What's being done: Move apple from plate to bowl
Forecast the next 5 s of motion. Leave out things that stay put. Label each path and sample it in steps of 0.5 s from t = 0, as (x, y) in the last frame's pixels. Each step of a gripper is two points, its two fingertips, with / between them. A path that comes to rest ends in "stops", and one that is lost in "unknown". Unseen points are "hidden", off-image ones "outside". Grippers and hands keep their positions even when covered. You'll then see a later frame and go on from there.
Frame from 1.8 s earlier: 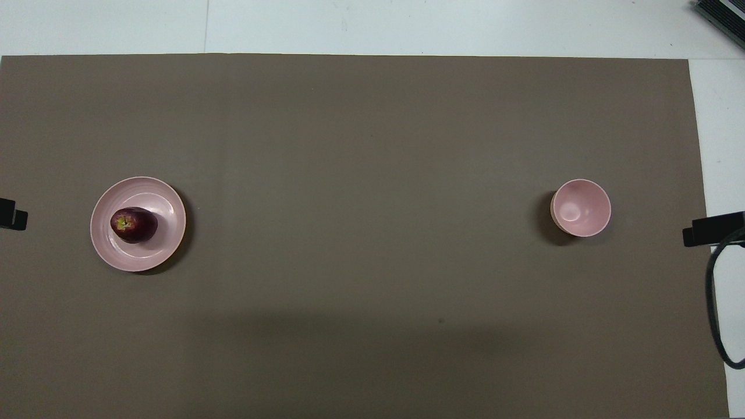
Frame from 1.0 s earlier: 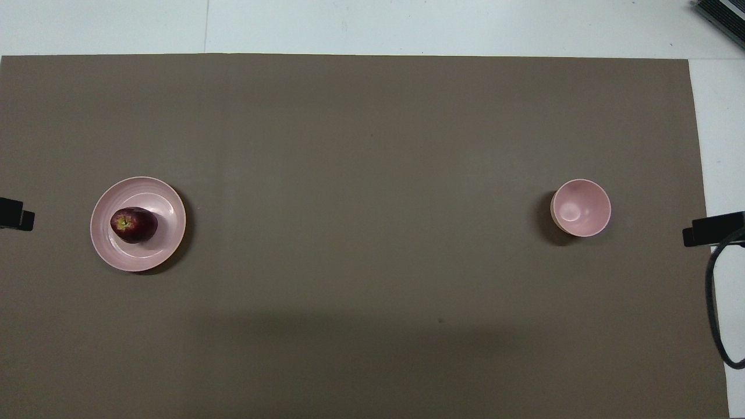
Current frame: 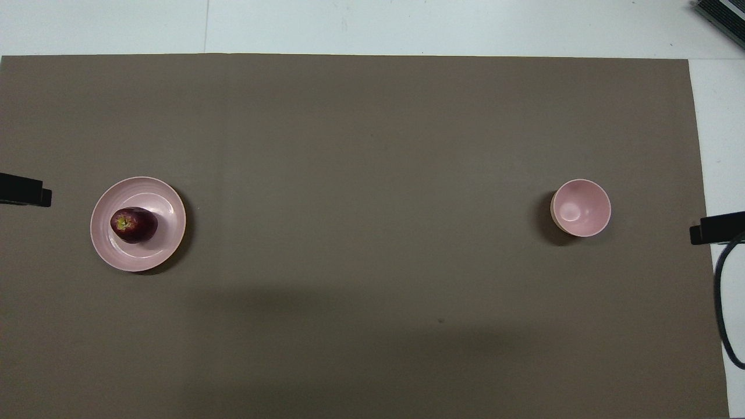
dark red apple: (134, 225) (134, 225) (134, 225) (134, 225) (134, 225) (134, 225) (168, 220) (209, 216) (272, 207) (330, 199) (373, 206)
robot's left gripper: (44, 196)/outside (89, 204)/(32, 198) (114, 209)/(66, 199) (140, 223)/(96, 213) (145, 221)/(106, 212) (146, 220)/(113, 213) (181, 210)/(151, 206) (242, 202)/(217, 207) (305, 189)/(285, 200) (365, 185)/(346, 199) (399, 200)/(377, 213)
robot's right gripper: outside/(697, 236) (712, 241)/(647, 239) (647, 243)/(588, 235) (605, 240)/(551, 232) (593, 242)/(541, 233) (592, 241)/(539, 232) (573, 240)/(525, 223) (545, 252)/(507, 215) (496, 262)/(471, 202) (450, 245)/(434, 183) (432, 229)/(419, 169)

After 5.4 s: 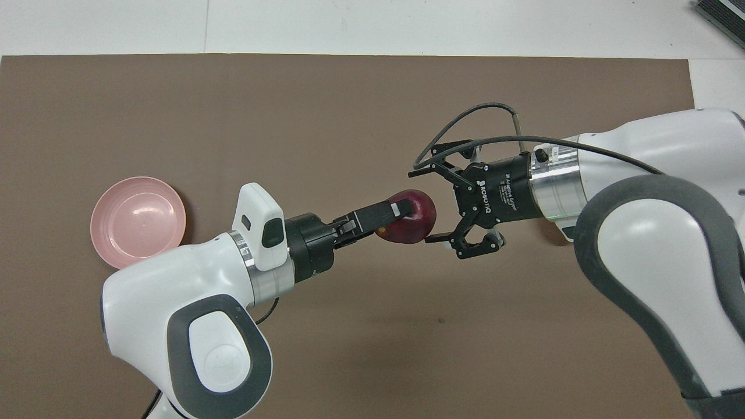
dark red apple: (406, 216) (412, 219) (413, 220) (415, 221) (416, 221) (432, 218) (526, 217) (577, 205) (590, 198) (591, 199) (586, 203)
robot's left gripper: (408, 204)/(384, 216) (414, 206)/(390, 218) (416, 208)/(391, 219) (417, 209)/(392, 220) (409, 198)/(376, 211) (363, 175)/(330, 188) (297, 177)/(261, 184) (216, 195)/(170, 193) (137, 177)/(77, 170) (82, 197)/(9, 189) (67, 208)/outside
robot's right gripper: (427, 235)/(413, 177) (425, 245)/(408, 187) (422, 247)/(405, 196) (421, 245)/(405, 199) (427, 244)/(411, 198) (478, 232)/(456, 193) (551, 221)/(518, 202) (598, 195)/(563, 192) (609, 184)/(576, 186) (603, 191)/(570, 192) (599, 193)/(567, 195)

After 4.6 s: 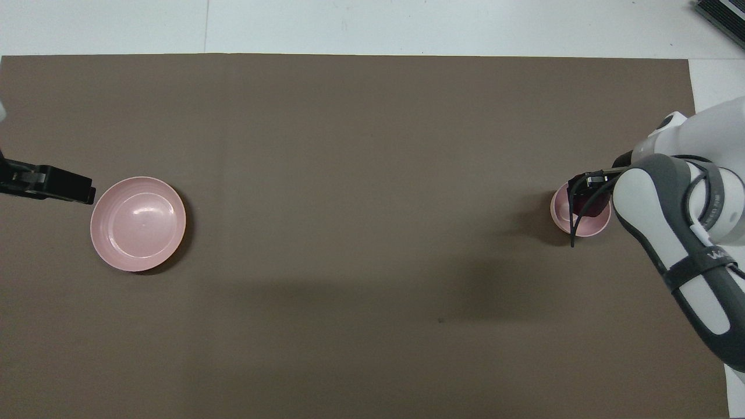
robot's left gripper: (74, 202)/outside (62, 208)/outside (53, 212)/outside (57, 222)/outside (55, 223)/outside (55, 222)/outside (53, 219)/outside stops
robot's right gripper: (601, 192)/(569, 193) (599, 194)/(567, 196) (597, 196)/(565, 197) (594, 196)/(562, 197) (591, 199)/(560, 200) (592, 199)/(561, 200) (597, 198)/(559, 199) (608, 186)/(567, 187) (647, 187)/(598, 186) (675, 207)/(615, 204) outside/(687, 227)

